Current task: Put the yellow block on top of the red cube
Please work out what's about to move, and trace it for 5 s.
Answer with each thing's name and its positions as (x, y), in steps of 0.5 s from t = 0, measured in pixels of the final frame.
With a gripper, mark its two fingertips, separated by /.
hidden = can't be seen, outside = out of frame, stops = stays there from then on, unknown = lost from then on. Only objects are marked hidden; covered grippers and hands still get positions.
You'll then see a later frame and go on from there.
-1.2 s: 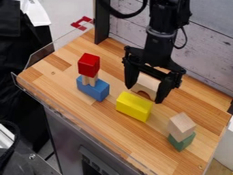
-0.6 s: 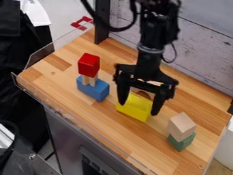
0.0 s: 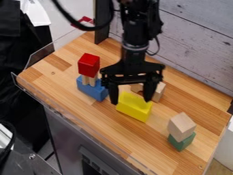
yellow rectangular block: (134, 107) (134, 107) (133, 108) (133, 108) (133, 109) (134, 82) (128, 58) (111, 40) (99, 40) (93, 47) (92, 49)
black robot gripper: (114, 104)/(147, 101) (114, 106)/(140, 95) (117, 110)/(140, 98) (120, 114)/(139, 101) (123, 118)/(139, 104) (124, 92)/(141, 78) (118, 69)/(135, 55) (102, 52)/(118, 38) (90, 52)/(105, 38) (84, 58)/(100, 43) (83, 60)/(99, 45)

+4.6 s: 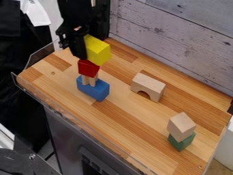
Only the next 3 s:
black robot gripper: (83, 59)/(99, 45) (83, 60)/(98, 45) (83, 61)/(98, 46) (82, 60)/(100, 45) (82, 59)/(103, 43) (87, 48)/(113, 38) (96, 30)/(129, 32)

